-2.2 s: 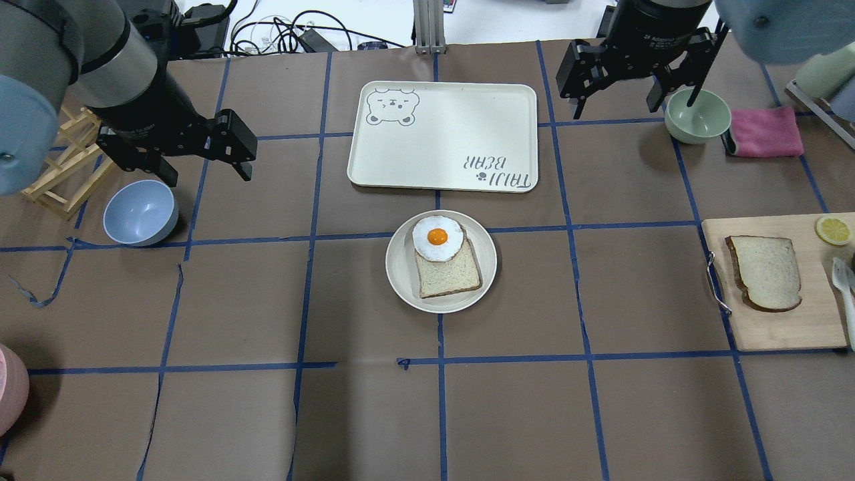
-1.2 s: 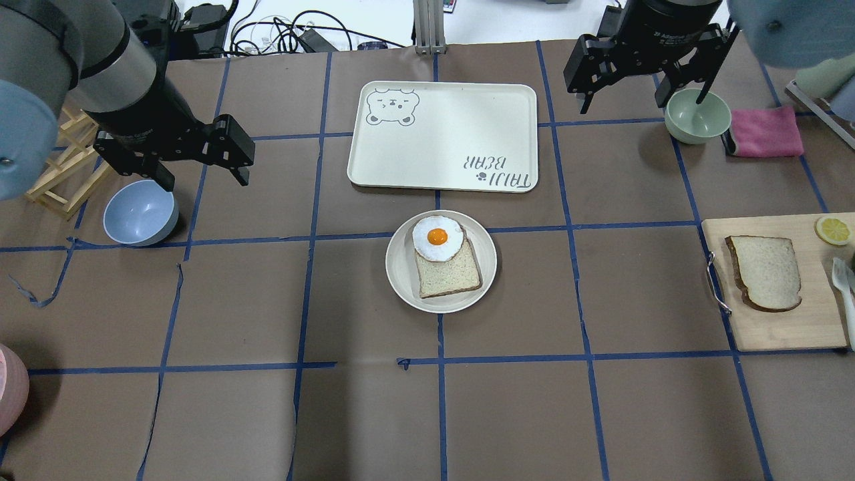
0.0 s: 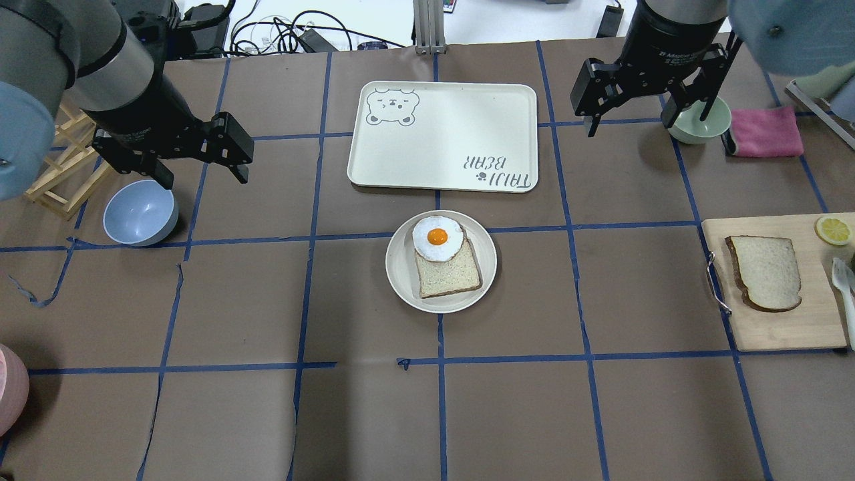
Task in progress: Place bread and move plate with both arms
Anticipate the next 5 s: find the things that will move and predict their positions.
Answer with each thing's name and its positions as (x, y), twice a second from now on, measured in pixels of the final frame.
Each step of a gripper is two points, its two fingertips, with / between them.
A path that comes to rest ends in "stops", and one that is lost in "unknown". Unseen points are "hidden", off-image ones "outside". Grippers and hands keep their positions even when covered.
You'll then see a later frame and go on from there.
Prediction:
bread slice with dark crust: (764, 273) (764, 273) (764, 273) (764, 273) (765, 273) (767, 273) (771, 273) (783, 262) (799, 246) (687, 244) (565, 244)
robot's right gripper: (592, 130)/(663, 123) (653, 166)/(723, 160) (723, 209)/(789, 203) (711, 250)/(767, 244) (724, 261)/(760, 257) (729, 266)/(762, 261) (742, 272)/(749, 271) (751, 266)/(755, 265) (774, 235)/(778, 235) (747, 177)/(751, 177) (537, 196)/(541, 197)

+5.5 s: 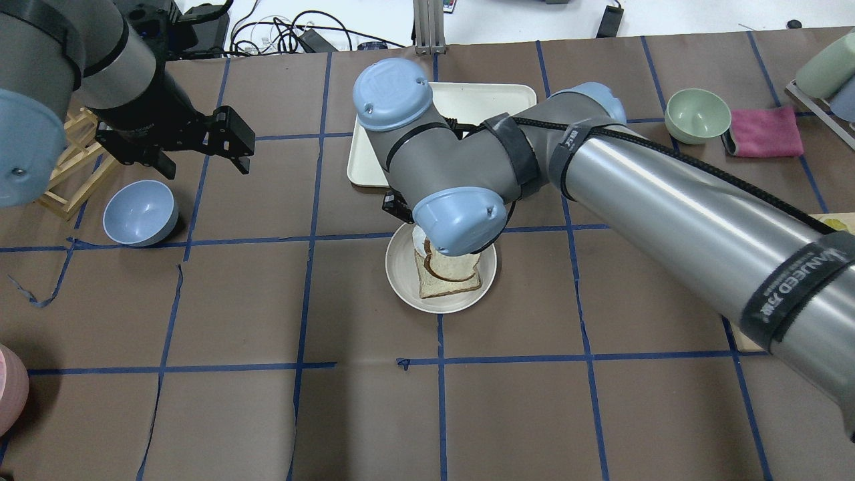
round white plate: (441, 262) (441, 262) (441, 262) (441, 262) (441, 262) (441, 262) (441, 262) (441, 262) (441, 262) (440, 256) (437, 241)
square pale bread slice: (448, 266) (448, 266) (448, 266) (448, 266) (448, 266) (448, 266) (448, 266) (448, 266) (448, 266) (447, 261) (445, 246)
robot's left gripper: (177, 173)/(244, 168) (176, 173)/(244, 168) (181, 174)/(248, 169) (182, 174)/(248, 168) (185, 179)/(251, 174) (247, 211)/(304, 203) (319, 232)/(368, 223) (358, 250)/(396, 243) (369, 261)/(402, 256) (385, 260)/(389, 259) (384, 242)/(386, 241)
robot's right gripper: (437, 227)/(440, 227) (429, 229)/(432, 229) (428, 235)/(431, 235) (405, 230)/(438, 230) (460, 169)/(515, 171) (557, 138)/(623, 133) (569, 136)/(638, 133) (574, 136)/(643, 135) (574, 132)/(643, 130) (578, 135)/(647, 134) (586, 132)/(655, 133)

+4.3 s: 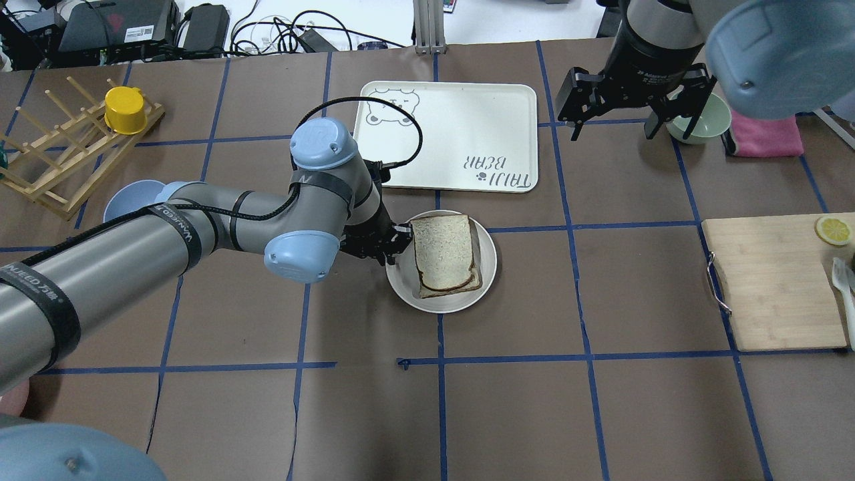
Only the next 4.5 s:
bread slice with dark crust: (442, 251) (440, 236) (436, 209) (435, 160) (442, 119) stops
round white plate: (441, 262) (438, 246) (433, 220) (428, 173) (433, 129) (440, 127) stops
square pale bread slice: (448, 266) (446, 251) (441, 225) (437, 177) (440, 134) (446, 131) stops
robot's left gripper: (378, 261)/(396, 259) (384, 248)/(387, 248) (377, 224)/(379, 224) (370, 172)/(372, 172) (380, 121)/(382, 121) (388, 122)/(391, 122) (375, 117)/(401, 112) (304, 100)/(351, 92) (237, 93)/(292, 88) (207, 137)/(269, 131)

